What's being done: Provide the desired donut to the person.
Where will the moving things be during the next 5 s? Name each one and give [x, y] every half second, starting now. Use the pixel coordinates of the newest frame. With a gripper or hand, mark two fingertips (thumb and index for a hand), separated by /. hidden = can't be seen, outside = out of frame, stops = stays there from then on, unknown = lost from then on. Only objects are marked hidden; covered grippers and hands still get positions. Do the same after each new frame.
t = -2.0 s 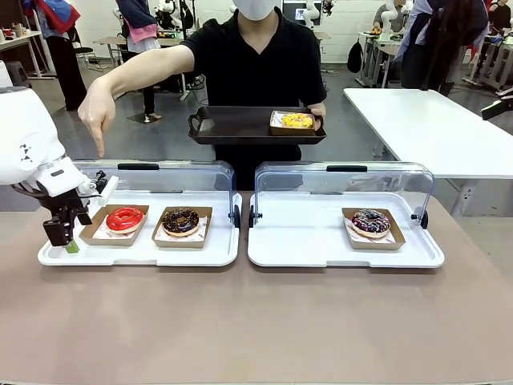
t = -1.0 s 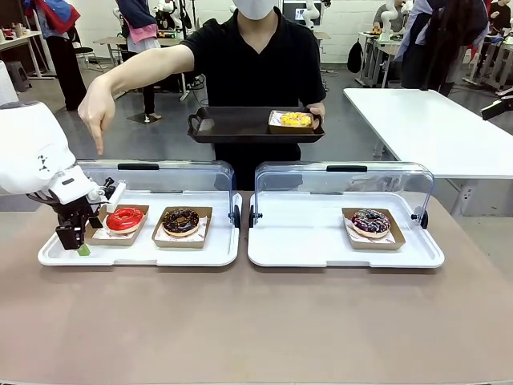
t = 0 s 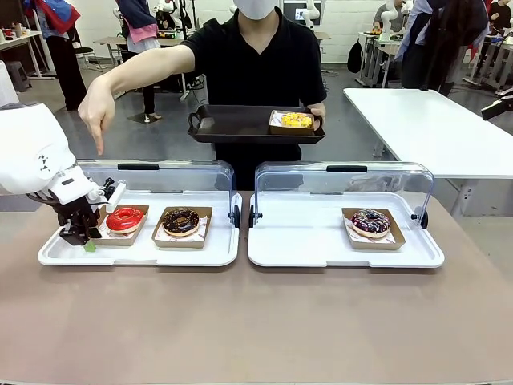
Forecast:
red glazed donut in a paper box: [115, 225] [116, 223] [100, 230] [73, 206] [53, 142] [50, 111] [53, 111] [83, 105] [119, 98] [169, 115] [192, 124]
black serving tray: [256, 124] [257, 124] [256, 124] [257, 125] [258, 129] [255, 132] [252, 135] [249, 141] [247, 147] [245, 147] [241, 145]
yellow sprinkled donut in a paper box: [292, 123] [293, 123] [291, 122] [292, 123] [293, 125] [293, 128] [293, 131] [293, 137] [293, 144] [292, 144] [289, 142]
hand on the left: [104, 130]/[100, 153] [103, 128]/[99, 152] [100, 125]/[95, 148] [114, 114]/[108, 132] [155, 110]/[153, 124] [180, 115]/[177, 128] [188, 121]/[179, 134] [185, 127]/[176, 139] [181, 132]/[171, 143] [178, 131]/[169, 145] [171, 129]/[164, 143]
hand on the right: [311, 110]/[317, 124] [311, 110]/[317, 124] [311, 109]/[317, 123] [312, 111]/[318, 124] [312, 113]/[318, 127] [313, 114]/[320, 129] [316, 115]/[322, 131] [318, 121]/[323, 137] [319, 128]/[325, 144] stops
robot's left gripper: [90, 251]/[95, 242] [93, 246]/[93, 245] [86, 245]/[86, 245] [29, 232]/[29, 232] [2, 150]/[3, 150] [7, 127]/[8, 127] [6, 125]/[7, 124] [6, 125]/[7, 124] [57, 101]/[57, 101] [148, 125]/[148, 125] [169, 132]/[169, 132]

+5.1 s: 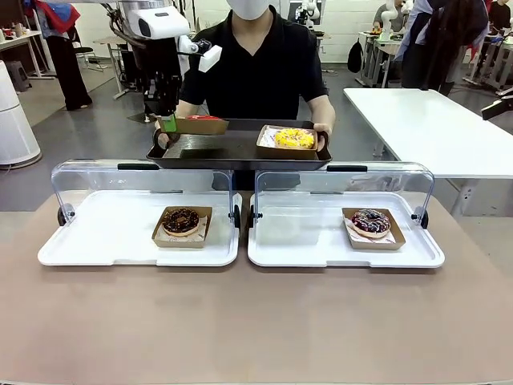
red glazed donut in a paper box: [195, 125] [201, 129] [202, 134] [201, 139] [199, 140] [196, 138] [203, 132] [242, 123] [281, 113] [337, 107] [376, 104]
black serving tray: [240, 144] [240, 145] [240, 146] [240, 147] [239, 147] [236, 146] [243, 139] [279, 127] [316, 115] [356, 107] [378, 100]
yellow sprinkled donut in a paper box: [288, 142] [289, 142] [288, 143] [287, 144] [286, 144] [283, 141] [288, 134] [316, 120] [345, 107] [376, 95] [378, 87]
hand on the left: [170, 128]/[163, 143] [170, 128]/[163, 143] [170, 130]/[163, 144] [169, 131]/[163, 145] [167, 131]/[161, 145] [163, 130]/[158, 144] [171, 124]/[166, 136] [209, 118]/[209, 129] [246, 112]/[252, 122] [309, 111]/[320, 120] [363, 112]/[370, 117]
hand on the right: [314, 127]/[321, 143] [315, 127]/[322, 143] [315, 128]/[322, 144] [314, 129]/[321, 145] [314, 129]/[319, 145] [311, 127]/[315, 142] [313, 120]/[318, 133] [331, 109]/[337, 114] [350, 97]/[357, 95] [362, 86]/[374, 83] [356, 80]/[367, 78]
robot's left gripper: [172, 132]/[172, 131] [180, 135]/[180, 135] [176, 142]/[188, 128] [179, 140]/[187, 130] [176, 139]/[189, 124] [162, 131]/[179, 116] [52, 112]/[77, 88] [11, 137]/[37, 111] [0, 152]/[23, 127] outside/[8, 128] outside/[10, 131]

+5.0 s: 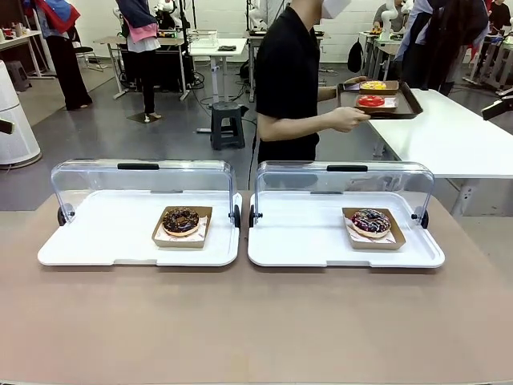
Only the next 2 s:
red glazed donut in a paper box: [376, 104] [401, 117] [426, 130] [444, 141] [447, 144]
black serving tray: [378, 100] [400, 112] [421, 124] [438, 136] [441, 139]
yellow sprinkled donut in a paper box: [378, 87] [395, 99] [413, 111] [428, 124] [431, 127]
hand on the left: [363, 112]/[370, 117] [392, 125]/[400, 130] [421, 138]/[430, 143] [443, 148]/[449, 155] [447, 150]/[452, 157]
hand on the right: [356, 80]/[367, 78] [371, 90]/[382, 90] [387, 99]/[396, 102] [400, 111]/[409, 115] [402, 114]/[411, 117]

